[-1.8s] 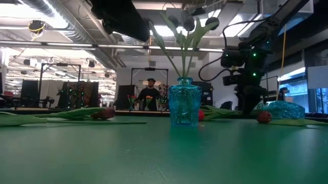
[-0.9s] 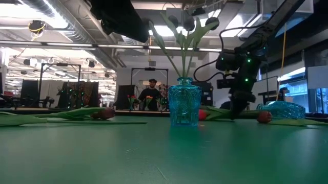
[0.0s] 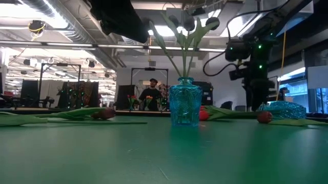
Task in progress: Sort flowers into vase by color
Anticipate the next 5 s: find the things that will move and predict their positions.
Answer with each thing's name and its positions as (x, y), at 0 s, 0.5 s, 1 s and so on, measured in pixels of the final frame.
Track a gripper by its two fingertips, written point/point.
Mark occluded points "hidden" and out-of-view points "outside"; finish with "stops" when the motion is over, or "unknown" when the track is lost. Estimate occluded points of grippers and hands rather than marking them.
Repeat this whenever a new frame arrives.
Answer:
blue glass vase: (283, 110) (283, 110) (283, 110) (275, 109) (257, 108) (250, 105) (253, 102) (255, 99) (252, 101) (251, 104) (252, 105)
bunch of red tulips: (232, 113) (232, 113) (232, 113) (226, 110) (212, 100) (215, 88) (230, 74) (245, 60) (244, 60) stops
robot's left gripper: (146, 40)/(147, 37) (143, 39)/(144, 36) (140, 40)/(141, 37) (138, 43)/(139, 40) (121, 32)/(120, 28) (99, 10)/(97, 4) (100, 10)/(99, 4) (113, 10)/(113, 5) (124, 11)/(125, 7) stops
robot's right gripper: (251, 111)/(247, 106) (263, 114)/(256, 108) (260, 114)/(256, 110) (260, 119)/(257, 116) (237, 113)/(237, 111) (205, 84)/(207, 85) (219, 71)/(224, 73) (243, 83)/(252, 84) (241, 87)/(251, 88) (237, 89)/(250, 90) (234, 90)/(249, 91)

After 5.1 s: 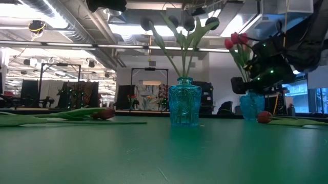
robot's left gripper: (125, 10)/(125, 5) (125, 9)/(125, 4) (123, 6)/(123, 1) (123, 7)/(123, 1) (123, 3)/outside outside outside outside outside outside outside
robot's right gripper: (234, 91)/(249, 92) (241, 91)/(256, 91) (243, 88)/(259, 89) (245, 82)/(259, 88) (268, 98)/(276, 103) (268, 121)/(275, 121) (272, 121)/(273, 121) (271, 50)/(271, 50) outside outside outside

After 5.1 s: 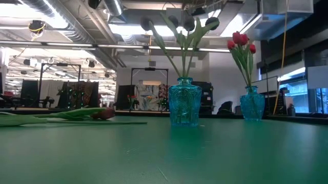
dusky pink tulip: (74, 113) (74, 113) (74, 113) (74, 113) (74, 113) (74, 113) (74, 113) (74, 113) (74, 113) (74, 114) (94, 115)
dusky pink tulip: (64, 117) (64, 117) (64, 117) (64, 117) (64, 117) (64, 117) (64, 117) (64, 117) (64, 117) (64, 117) (80, 118)
robot's left gripper: outside outside outside outside outside (147, 4)/outside (138, 8)/outside (92, 53)/(98, 49) (73, 92)/(82, 96) (71, 119)/(81, 122) (68, 123)/(69, 123)

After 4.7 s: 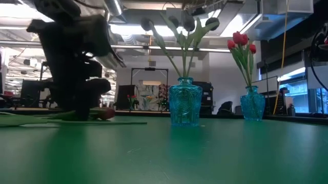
dusky pink tulip: (74, 114) (106, 116) (138, 117) (164, 118) (164, 119) (164, 121) (192, 93) (237, 54) (220, 108) (215, 144) (215, 144)
dusky pink tulip: (64, 117) (91, 119) (117, 121) (138, 123) (138, 123) (138, 123) (158, 92) (201, 35) (197, 89) (195, 136) (199, 135)
tulip stem with broad green leaves: (46, 121) (46, 122) (46, 123) (46, 124) (46, 124) (46, 124) (49, 126) (53, 129) stops
robot's left gripper: (75, 120)/(84, 123) (79, 112)/(80, 112) (141, 68)/(141, 66) (210, 85)/(218, 78) (211, 65)/(219, 60) (220, 119)/(234, 122) (244, 101)/(246, 100) (285, 1)/outside (275, 42)/(290, 30) (224, 79)/(238, 74) (198, 107)/(210, 106)
robot's right gripper: outside outside outside outside outside outside outside outside outside outside outside/(300, 21)

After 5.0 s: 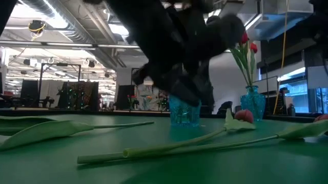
dusky pink tulip: (215, 144) (215, 144) (210, 144) (200, 145) (231, 150) (262, 154) (275, 153) (279, 152) stops
dusky pink tulip: (199, 135) (199, 135) (197, 135) (193, 136) (232, 135) (266, 135) hidden hidden hidden hidden hidden
robot's left gripper: (198, 104)/(210, 103) (144, 32)/(150, 31) (122, 49)/(125, 48) (122, 70)/(125, 69) (121, 69)/(124, 68) (122, 70)/(126, 69) (126, 67)/(129, 66) (132, 62)/(136, 59) (141, 36)/(144, 30) (139, 34)/(142, 29) (136, 26)/(138, 20)
robot's right gripper: (314, 0)/(299, 24) (265, 36)/(266, 52) (243, 81)/(257, 96) (226, 114)/(241, 127) (227, 122)/(233, 128) (224, 95)/(225, 96) outside outside outside outside outside

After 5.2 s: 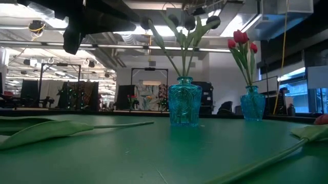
dusky pink tulip: (279, 152) (279, 152) (279, 152) (279, 152) (279, 152) (279, 152) (279, 152) (279, 152) (279, 152) (247, 144) (255, 52)
robot's left gripper: (136, 26)/(138, 19) (129, 16)/(131, 8) (135, 23)/(138, 16) (147, 32)/(150, 26) (154, 17)/(157, 10) (177, 5)/outside (210, 18)/outside (277, 70)/(308, 56) (290, 117)/(327, 114) (277, 137)/(300, 139) (291, 42)/(293, 42)

